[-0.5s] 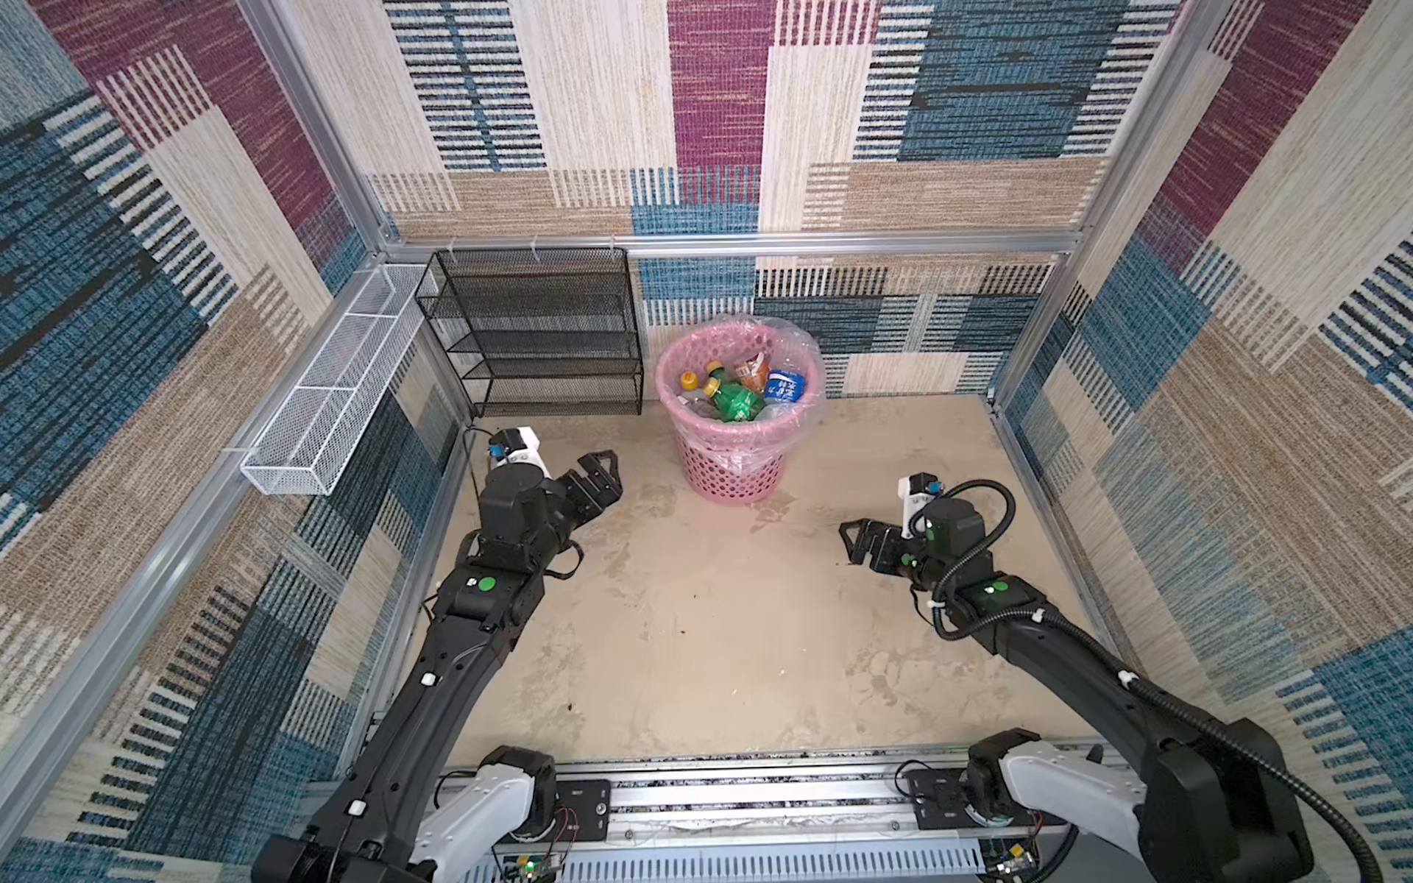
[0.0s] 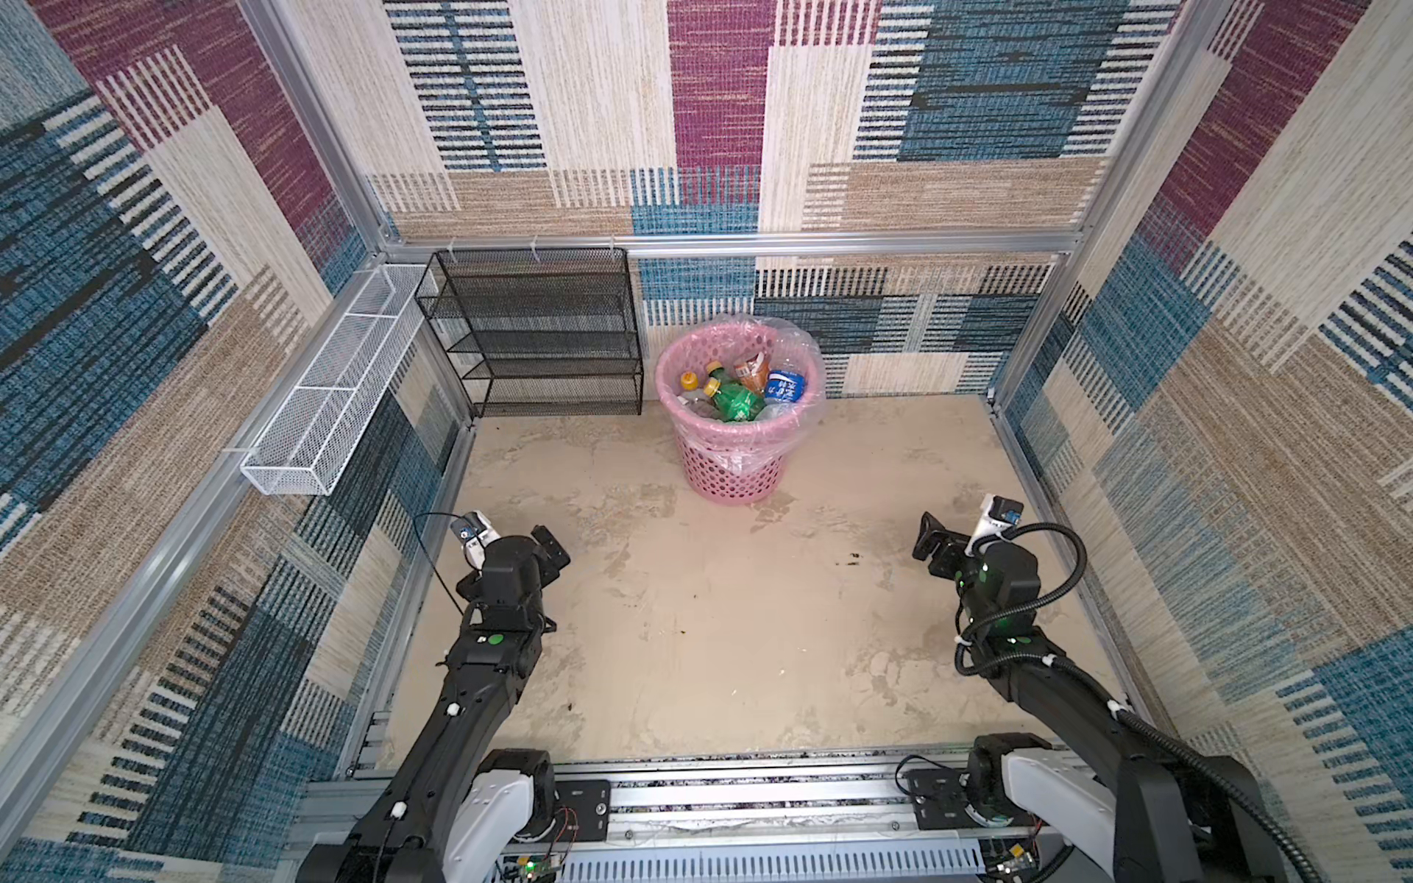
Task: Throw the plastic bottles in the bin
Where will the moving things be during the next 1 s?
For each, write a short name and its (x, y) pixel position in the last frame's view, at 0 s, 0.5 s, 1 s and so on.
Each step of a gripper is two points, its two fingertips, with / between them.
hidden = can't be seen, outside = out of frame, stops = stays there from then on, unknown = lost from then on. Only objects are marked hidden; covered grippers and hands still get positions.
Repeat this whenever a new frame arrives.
left gripper: (539, 528)/(466, 578) (532, 556)/(466, 600) (561, 523)/(490, 547)

